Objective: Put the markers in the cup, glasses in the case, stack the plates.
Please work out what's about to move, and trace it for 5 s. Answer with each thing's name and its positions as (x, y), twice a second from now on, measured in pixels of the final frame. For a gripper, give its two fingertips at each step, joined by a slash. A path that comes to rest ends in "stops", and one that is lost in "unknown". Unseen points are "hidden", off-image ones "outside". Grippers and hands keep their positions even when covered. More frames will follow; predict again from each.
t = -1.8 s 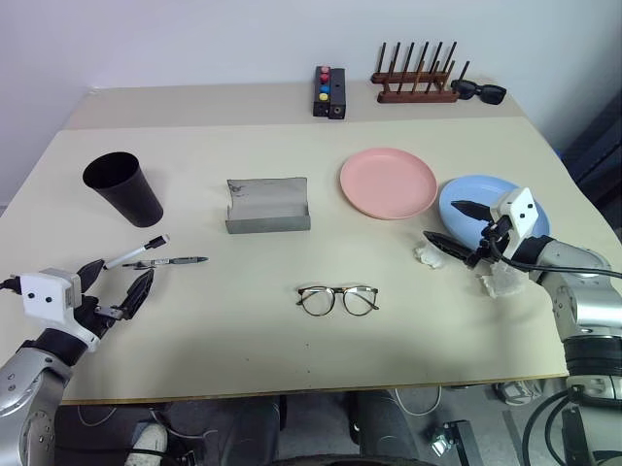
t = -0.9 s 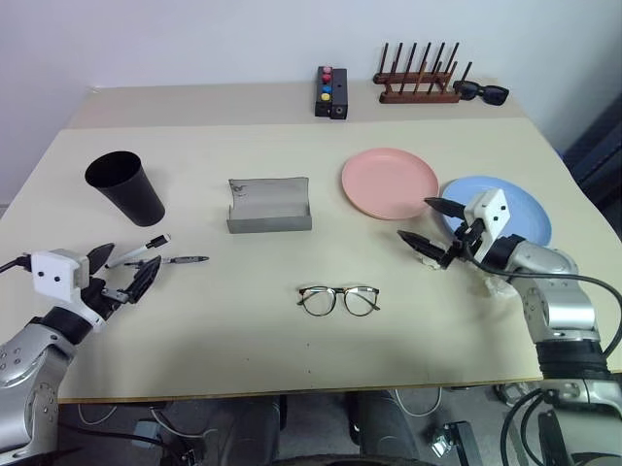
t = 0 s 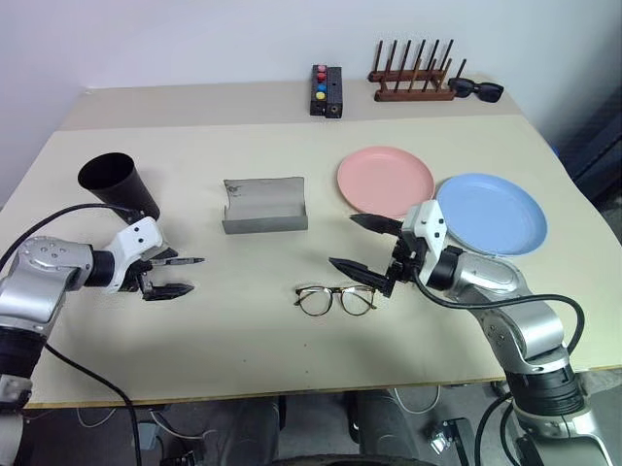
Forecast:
gray marker pen: (165, 262) (156, 279) (117, 173) (76, 94) (55, 115) (76, 131) hidden hidden hidden hidden hidden
left gripper: (178, 253)/(193, 287) (179, 266)/(182, 272) (123, 152)/(128, 157) (66, 67)/(74, 70) (42, 94)/(50, 94) (64, 116)/(72, 116) (62, 128)/(96, 123) (86, 126)/(133, 135) (119, 179)/(156, 201) (138, 233)/(158, 253) (145, 248)/(153, 259)
right gripper: (349, 217)/(328, 258) (339, 224)/(319, 267) (308, 195)/(284, 239) (280, 173)/(252, 217) (269, 176)/(239, 220) (269, 179)/(240, 222) (269, 179)/(240, 222) (269, 179)/(240, 223) (270, 184)/(246, 233) (269, 192)/(249, 242) (268, 195)/(247, 246)

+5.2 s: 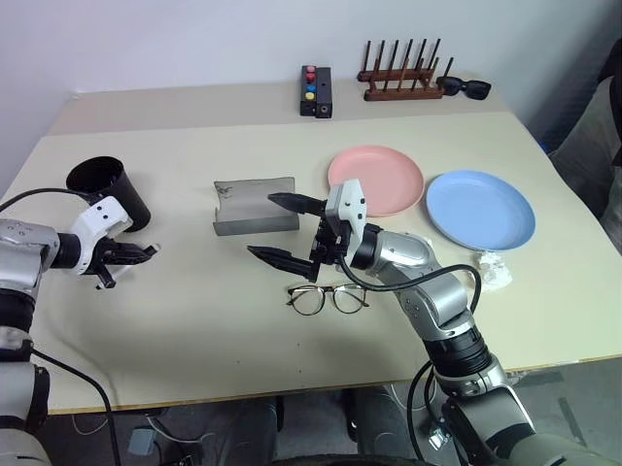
white marker with black cap: (129, 266) (160, 256) (68, 92) hidden hidden hidden hidden hidden hidden hidden hidden
gray glasses case: (259, 206) (259, 206) (259, 206) (259, 206) (259, 206) (259, 206) (259, 206) (258, 206) (258, 212) (268, 233) (274, 241)
left gripper: (147, 251)/(151, 257) (178, 234)/(181, 240) (62, 64)/(71, 68) (59, 93)/(83, 94) (55, 122)/(95, 120) (79, 135)/(123, 138) (175, 143)/(212, 170) (228, 216)/(241, 244) (243, 237)/(250, 242) (248, 259)/(253, 264) (253, 258)/(257, 274)
right gripper: (267, 196)/(247, 247) (266, 199)/(246, 250) (261, 179)/(233, 226) (261, 175)/(232, 221) (260, 170)/(231, 216) (264, 170)/(236, 215) (291, 180)/(267, 227) (329, 196)/(308, 241) (341, 202)/(318, 246) (340, 203)/(318, 248) (346, 206)/(324, 250)

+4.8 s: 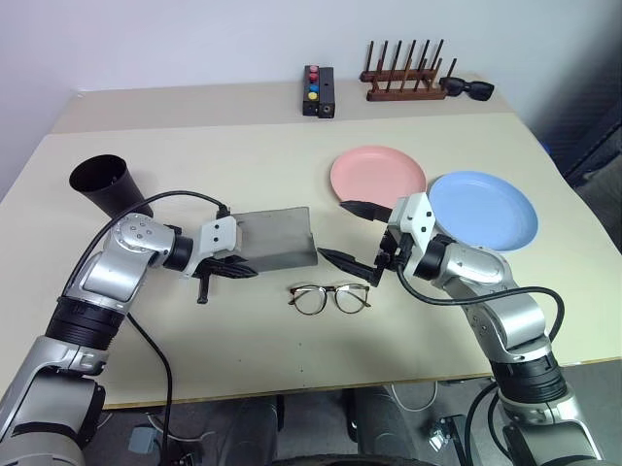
thin-framed eyeglasses: (333, 300) (333, 300) (333, 300) (333, 300) (335, 302) (341, 301) (343, 277) (287, 235) (273, 243) (275, 249) (276, 249)
left gripper: (252, 268)/(258, 274) (255, 244)/(257, 274) (316, 261)/(311, 302) (347, 279)/(336, 323) (343, 291)/(339, 316) (345, 298)/(344, 308) (345, 276)/(345, 283) (291, 233)/(291, 239) (278, 239)/(279, 246) (279, 215)/(284, 237) (256, 186)/(259, 194)
right gripper: (339, 204)/(318, 249) (356, 210)/(333, 253) (381, 235)/(360, 278) (392, 248)/(373, 291) (392, 247)/(371, 290) (391, 247)/(370, 289) (394, 247)/(372, 289) (372, 247)/(351, 291) (358, 246)/(338, 290) (356, 246)/(337, 290) (351, 232)/(331, 276)

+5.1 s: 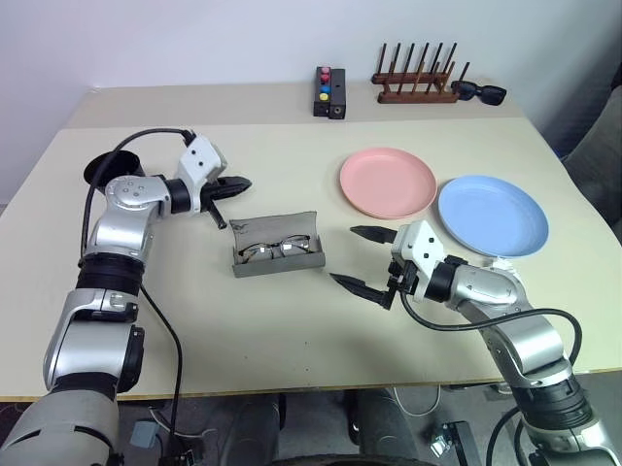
pink plate: (385, 183) (385, 183) (385, 183) (385, 183) (410, 166) (435, 149) (481, 172) (493, 194) (505, 216) (507, 220) (507, 220)
blue plate: (491, 214) (491, 214) (491, 214) (491, 214) (496, 217) (501, 220) (504, 223) stops
small crumpled white tissue: hidden hidden hidden (429, 253) (429, 253) (429, 253) (429, 253) (430, 253) (430, 252) (463, 230) (502, 217)
left gripper: (250, 181)/(252, 184) (268, 235)/(269, 240) (266, 247)/(267, 251) (259, 240)/(259, 244) (274, 244)/(275, 248) (289, 248)/(290, 252) (299, 247)/(300, 251) (304, 248)/(305, 252) (308, 248)/(309, 252) (311, 245)/(311, 249) (315, 240)/(316, 244)
right gripper: (350, 228)/(329, 273) (347, 228)/(327, 273) (346, 229)/(326, 274) (374, 190)/(352, 229) (396, 190)/(382, 215) (418, 190)/(413, 200) (450, 208)/(443, 220) (442, 221)/(431, 239) (435, 233)/(419, 259) (462, 221)/(452, 238) (498, 215)/(493, 225)

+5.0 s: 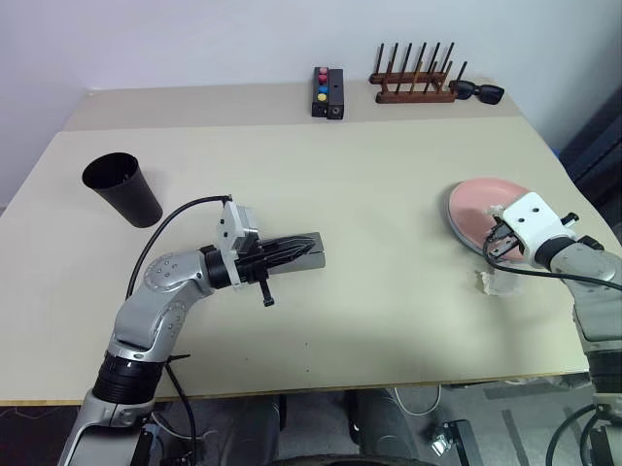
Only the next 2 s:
small crumpled white tissue: (502, 217) (491, 230) (481, 232) (482, 232) (487, 234)
large crumpled white tissue: (503, 280) (503, 280) (503, 279) (501, 268) (497, 216)
left gripper: (315, 240)/(316, 244) (317, 242)/(318, 246) (325, 246)/(326, 250) stops
right gripper: (498, 215)/(493, 225) (522, 209)/(484, 236) (522, 267)/(490, 287) (515, 271)/(496, 281) (509, 222)/(496, 230)

